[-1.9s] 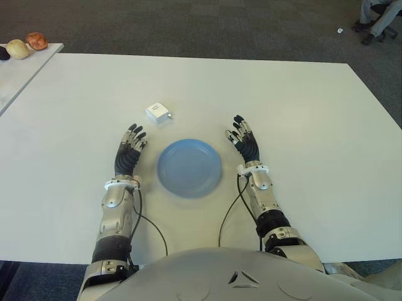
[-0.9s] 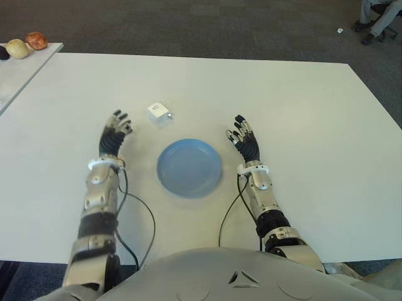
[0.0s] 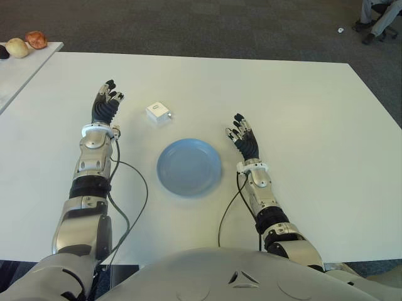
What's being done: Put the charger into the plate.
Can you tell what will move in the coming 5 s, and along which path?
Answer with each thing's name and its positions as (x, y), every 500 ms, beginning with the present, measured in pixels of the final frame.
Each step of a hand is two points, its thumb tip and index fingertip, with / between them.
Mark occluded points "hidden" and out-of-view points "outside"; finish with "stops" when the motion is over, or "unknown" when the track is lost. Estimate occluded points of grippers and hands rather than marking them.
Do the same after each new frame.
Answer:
white charger: (158, 113) (158, 113) (158, 113) (158, 113) (158, 113) (158, 113) (158, 113) (158, 113) (155, 117) (150, 123) (145, 131)
left robot hand: (122, 95)/(112, 81) (138, 90)/(129, 77) (145, 104)/(141, 87) (153, 119)/(153, 97) (158, 130)/(163, 107) (156, 129)/(164, 112) (159, 130)/(164, 112) (163, 132)/(163, 110) (158, 139)/(158, 116) (150, 147)/(152, 123) (143, 158)/(146, 131)

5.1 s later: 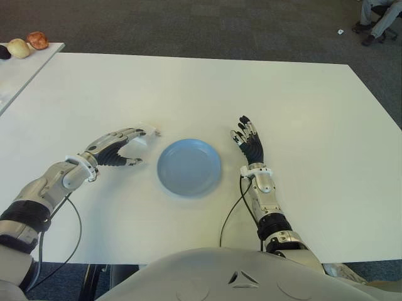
white charger: (144, 134) (140, 139) (138, 141) stops
left robot hand: (141, 161)/(145, 134) (134, 169)/(140, 140) (133, 174)/(139, 144) (133, 176)/(140, 146) (137, 156)/(139, 123) (144, 143)/(143, 108) (149, 136)/(147, 102) (151, 140)/(150, 108) (151, 150)/(151, 120) (150, 157)/(149, 130) (150, 157)/(149, 130)

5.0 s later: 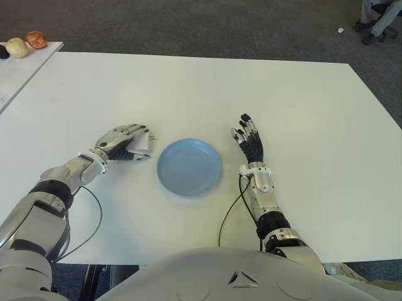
white charger: (139, 142) (139, 143) (138, 144) (137, 145) (135, 146) (136, 149) (139, 148) (143, 146) (169, 157) (196, 169) (209, 174)
left robot hand: (150, 157)/(149, 130) (151, 157)/(150, 131) (150, 157)/(149, 133) (150, 157)/(147, 135) (150, 159)/(143, 137) (151, 163)/(145, 140) (153, 163)/(148, 138) (156, 161)/(153, 135) (162, 152)/(161, 126) (169, 142)/(169, 117) (178, 144)/(179, 118)

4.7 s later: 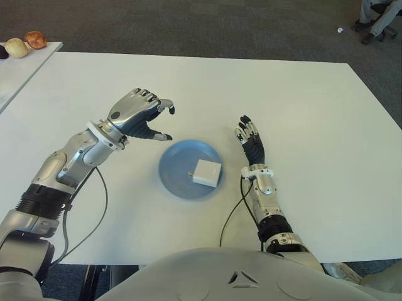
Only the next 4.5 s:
blue plate: (191, 169) (198, 173) (203, 175) stops
left robot hand: (171, 139)/(172, 113) (182, 147)/(184, 122) (189, 152)/(191, 128) (188, 152)/(190, 124) (185, 144)/(183, 111) (175, 132)/(167, 105) (159, 138)/(145, 113) (152, 147)/(134, 124) (145, 153)/(127, 133) (137, 151)/(119, 133)

